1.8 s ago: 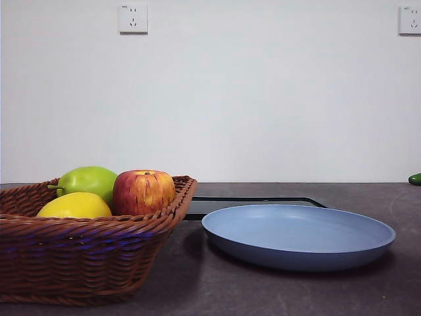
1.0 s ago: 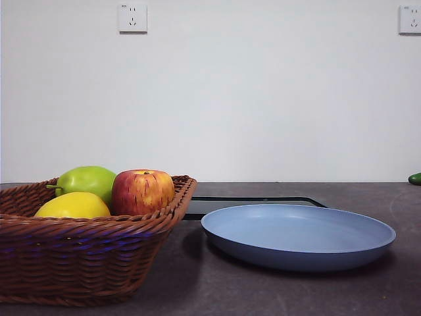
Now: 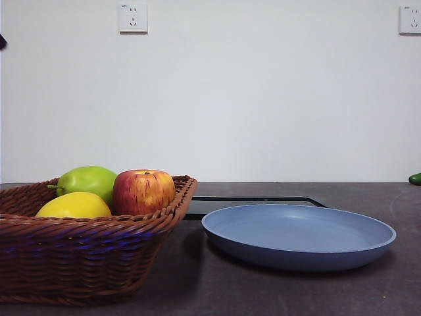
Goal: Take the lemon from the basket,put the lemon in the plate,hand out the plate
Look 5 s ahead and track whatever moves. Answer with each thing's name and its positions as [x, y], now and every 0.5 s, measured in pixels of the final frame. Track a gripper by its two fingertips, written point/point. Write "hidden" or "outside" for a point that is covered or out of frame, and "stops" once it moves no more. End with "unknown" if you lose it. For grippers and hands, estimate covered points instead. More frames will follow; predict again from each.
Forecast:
yellow lemon: [74, 219] [74, 219] [74, 219] [74, 219] [74, 219] [74, 219] [74, 212] [199, 55] [249, 78] [257, 107] [273, 130]
blue plate: [299, 237] [299, 237] [300, 236] [312, 198] [320, 142] [322, 147] [322, 149] [322, 157] [273, 128] [277, 136] [274, 147]
left gripper: [7, 43]/[3, 48] [48, 57]/[43, 63] [49, 58]/[42, 66] [62, 40]/[18, 100] [82, 142]/[16, 176] [110, 233]/[30, 237] [108, 224]/[41, 230] [232, 48]/[196, 87] [289, 81]/[227, 97] [295, 99]/[226, 115] [286, 7]/[227, 41]
right gripper: outside [370, 200]/[395, 214] [369, 236]/[384, 242] [380, 188]/[386, 194] [392, 136]/[399, 142] [397, 141]/[403, 147] [397, 141]/[404, 147] [396, 149]/[403, 155] [355, 124]/[363, 131] [355, 130]/[362, 137] [335, 141]/[340, 147]

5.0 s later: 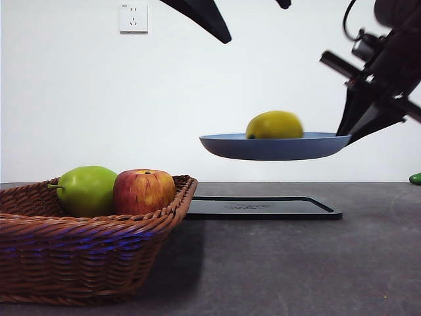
yellow lemon: [274, 129] [252, 163] [259, 178] [264, 189] stops
blue plate: [275, 145] [259, 174] [263, 188] [267, 199] stops
left gripper: [286, 7]/[227, 41] [279, 4]/[220, 40] [276, 6]/[217, 42] [253, 18]/[206, 46] [181, 55]/[174, 58] outside [16, 17]/[11, 23] [13, 12]/[9, 18] outside outside outside
right gripper: [336, 140]/[341, 146] [307, 171]/[311, 177] [311, 185]/[325, 192] [324, 164]/[342, 171] [362, 61]/[366, 63] outside outside [417, 5]/[420, 6] stops

